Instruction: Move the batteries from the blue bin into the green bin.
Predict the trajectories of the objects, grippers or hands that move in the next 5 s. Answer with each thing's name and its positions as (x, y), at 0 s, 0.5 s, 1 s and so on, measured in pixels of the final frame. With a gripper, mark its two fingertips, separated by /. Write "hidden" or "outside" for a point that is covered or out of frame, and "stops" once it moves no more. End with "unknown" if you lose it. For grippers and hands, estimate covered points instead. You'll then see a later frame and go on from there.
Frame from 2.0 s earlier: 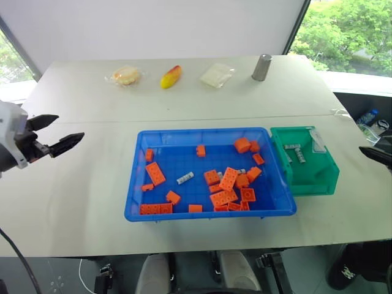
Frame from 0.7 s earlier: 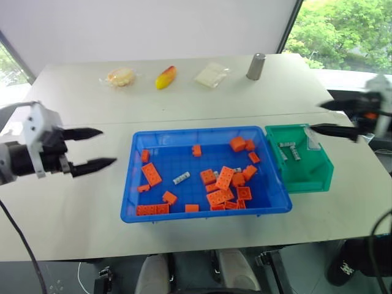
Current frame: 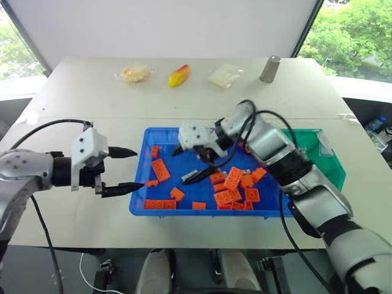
grey battery: (190, 176) (186, 176) (194, 141) (305, 123) (302, 167) (311, 172) hidden hidden hidden (311, 172) hidden
long orange brick: (233, 178) (230, 178) (232, 178) (230, 178) (227, 177) (234, 179) (233, 178) (232, 178) (224, 160) (168, 168) (169, 168)
square orange brick: (252, 195) (249, 194) (251, 195) (249, 194) (246, 193) (252, 196) (251, 195) (260, 198) (259, 197) (263, 200) (259, 198)
left gripper: (138, 154)/(145, 184) (140, 151)/(148, 183) (145, 151)/(153, 181) (156, 136)/(162, 166) (159, 129)/(166, 160) (163, 137)/(170, 167) (161, 141)/(168, 171) (160, 137)/(167, 167) (159, 137)/(166, 167) (163, 137)/(169, 167) (163, 139)/(169, 169)
right gripper: (172, 154)/(182, 184) (179, 167)/(185, 183) (190, 140)/(191, 144) (302, 123)/(301, 127) (298, 115)/(285, 129) (241, 151)/(233, 173) (238, 165)/(230, 188) (239, 168)/(230, 192) (228, 149)/(219, 173) (183, 146)/(176, 171) (228, 156)/(221, 180)

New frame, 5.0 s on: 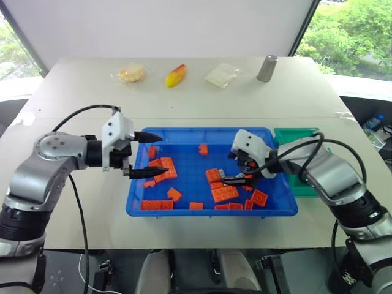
grey battery: (224, 178) (231, 179) (249, 184) (250, 184) (250, 184) (250, 185) (256, 182) (276, 172) (296, 161) hidden hidden
grey battery: (241, 176) (242, 176) hidden (257, 170) hidden hidden hidden hidden (259, 170) stops
square orange brick: (213, 176) (209, 172) (201, 165) stops
square orange brick: (259, 198) (262, 200) (268, 204) stops
left gripper: (163, 139)/(169, 169) (164, 136)/(170, 166) (164, 141)/(170, 171) (168, 142)/(173, 171) (174, 146)/(177, 178) (179, 149)/(181, 181) stops
right gripper: (228, 156)/(221, 181) (234, 158)/(223, 177) (240, 159)/(230, 183) (256, 160)/(254, 186) (250, 170)/(255, 200) (248, 174)/(251, 197) (252, 171)/(254, 191) (262, 153)/(261, 177) (273, 136)/(269, 163) (263, 149)/(258, 176) (251, 158)/(248, 185)

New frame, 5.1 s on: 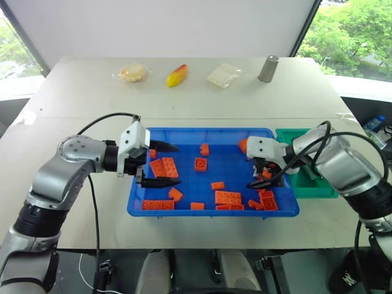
grey battery: (257, 170) (257, 170) (257, 170) hidden hidden (256, 164) (260, 168) (260, 167) (247, 163) (249, 153) (303, 136)
left gripper: (180, 150)/(182, 181) (178, 150)/(180, 182) (176, 151)/(179, 182) (175, 150)/(178, 181) (173, 149)/(177, 179) (173, 147)/(178, 178) (176, 145)/(180, 176) (175, 148)/(179, 178) (176, 148)/(179, 179) (174, 148)/(178, 178) (167, 142)/(172, 171)
right gripper: (248, 159)/(246, 186) (244, 150)/(254, 174) (240, 145)/(263, 164) (241, 154)/(262, 170) (241, 160)/(259, 172) (240, 157)/(257, 165) (253, 156)/(268, 164) (254, 158)/(265, 169) (241, 157)/(247, 165) (245, 151)/(246, 157) (300, 134)/(296, 140)

